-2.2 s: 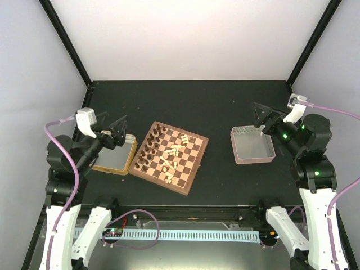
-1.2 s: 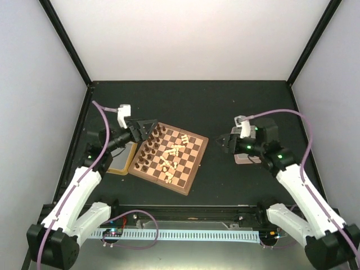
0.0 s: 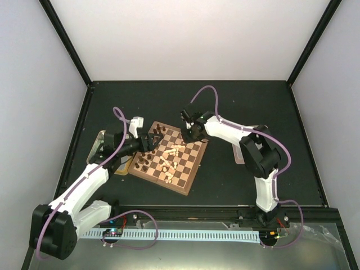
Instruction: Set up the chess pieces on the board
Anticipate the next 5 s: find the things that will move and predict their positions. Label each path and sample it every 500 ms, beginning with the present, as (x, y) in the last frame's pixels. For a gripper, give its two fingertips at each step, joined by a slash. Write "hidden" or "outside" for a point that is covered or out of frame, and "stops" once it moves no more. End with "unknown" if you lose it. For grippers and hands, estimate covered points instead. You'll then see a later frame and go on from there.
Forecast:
white chess pawn: hidden hidden hidden hidden hidden hidden (181, 147) hidden hidden hidden (192, 140)
robot's left gripper: (154, 136)/(163, 136) (155, 137)/(164, 137) (160, 142)/(170, 142) (167, 145)/(175, 144) (175, 147)/(181, 145) (179, 146)/(180, 145) (179, 146)/(180, 145) (181, 143)/(182, 143) (190, 136)/(191, 136) stops
robot's right gripper: (186, 139)/(191, 138) (186, 142)/(189, 141) (186, 145)/(188, 145) (189, 147)/(190, 147) (184, 147)/(185, 147) (181, 147)/(182, 148) (181, 147)/(182, 148) (184, 144)/(188, 147) (209, 141)/(216, 143) (212, 142)/(220, 144) (215, 141)/(222, 142)

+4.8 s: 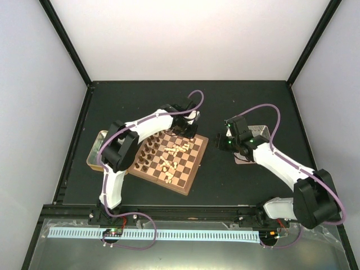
white chess rook: (187, 145) (187, 145) (187, 145) (187, 145) hidden hidden hidden hidden hidden hidden (178, 148)
robot's left gripper: (191, 136)/(193, 136) (189, 137)/(195, 139) (181, 131)/(190, 133) (152, 137)/(164, 139) (149, 139)/(161, 141) (150, 137)/(161, 139) (150, 138)/(161, 139) (151, 138)/(162, 139) (155, 140)/(165, 141) (165, 145)/(174, 144) (176, 147)/(180, 146)
robot's right gripper: (214, 141)/(221, 143) (215, 139)/(223, 141) (211, 144)/(219, 144) (197, 143)/(204, 143) (183, 145)/(187, 144) (182, 144)/(185, 143) (184, 148)/(188, 147) (186, 150)/(190, 149) (187, 152)/(189, 151) (185, 152)/(187, 151) (178, 151)/(180, 149)

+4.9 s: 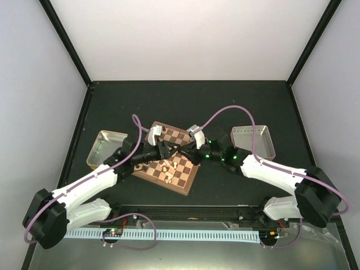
white chess rook: (178, 148) (179, 148) (185, 146) (192, 145) hidden hidden hidden (200, 141) hidden hidden hidden
robot's left gripper: (175, 147)/(179, 146) (178, 146)/(179, 146) (183, 144)/(185, 144) (199, 139)/(200, 139) (196, 143)/(198, 144) (199, 139)/(201, 139) (196, 139)/(203, 141) (190, 131)/(199, 133) (161, 140)/(170, 141) (154, 144)/(164, 145) (155, 144)/(165, 145)
robot's right gripper: (179, 151)/(180, 149) (177, 153)/(181, 149) (197, 142)/(205, 142) (213, 144)/(222, 147) (220, 142)/(230, 145) (220, 143)/(230, 146) (220, 144)/(230, 147) (214, 145)/(224, 148) (191, 145)/(198, 146) (185, 148)/(192, 148) (186, 147)/(192, 147)

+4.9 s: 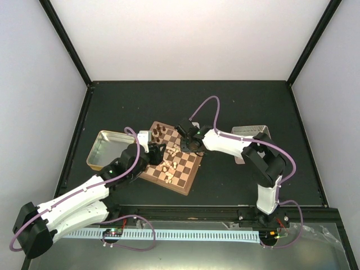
white chess pawn: hidden hidden hidden (176, 142) (177, 142) (178, 144) (180, 145) (181, 143) (183, 139) (184, 135) hidden
robot's left gripper: (155, 144)/(165, 145) (155, 144)/(165, 145) (161, 147)/(171, 148) (172, 141)/(180, 146) (176, 142)/(177, 143) (178, 146)/(179, 148) (179, 147)/(180, 148) (177, 140)/(179, 142) (178, 140)/(179, 141) (180, 136)/(181, 137) (193, 145)/(195, 145)
robot's right gripper: (186, 146)/(192, 146) (188, 145)/(190, 145) (181, 141)/(183, 141) (176, 138)/(177, 139) (177, 138)/(178, 140) (180, 138)/(184, 141) (179, 142)/(180, 143) (180, 138)/(181, 140) (180, 136)/(181, 137) (193, 128)/(199, 137) (219, 135)/(229, 143)

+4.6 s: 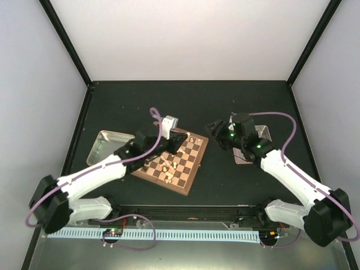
white chess pawn: (187, 134) hidden hidden hidden hidden hidden hidden hidden (190, 145) hidden hidden
robot's left gripper: (184, 135)/(186, 136) (192, 147)/(194, 148) (191, 145)/(193, 146) (190, 144)/(191, 145) (188, 145)/(190, 146) (188, 146)/(190, 147) (188, 146)/(192, 147) (185, 141)/(192, 144) (159, 140)/(168, 141) (150, 145)/(159, 145) (150, 144)/(159, 144)
robot's right gripper: (205, 127)/(213, 136) (220, 137)/(230, 145) (220, 140)/(230, 147) (219, 142)/(229, 149) (218, 143)/(228, 150) (217, 143)/(228, 151) (217, 144)/(228, 151) (215, 144)/(226, 150) (190, 149)/(197, 150) (180, 153)/(187, 151) (181, 152)/(186, 151)

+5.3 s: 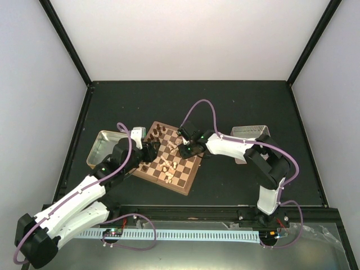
robot's left gripper: (150, 143)/(159, 143) (160, 149)/(168, 148) (167, 151)/(175, 149) (171, 149)/(177, 148) (172, 147)/(174, 146) stops
robot's right gripper: (182, 153)/(184, 152) (183, 157)/(184, 156) (182, 156)/(183, 156) (179, 157)/(180, 156) (179, 157)/(180, 156) (190, 163)/(192, 162) (192, 164)/(195, 163) (189, 165)/(196, 163) (190, 163)/(193, 162) (195, 155)/(196, 155) (193, 152)/(195, 151)

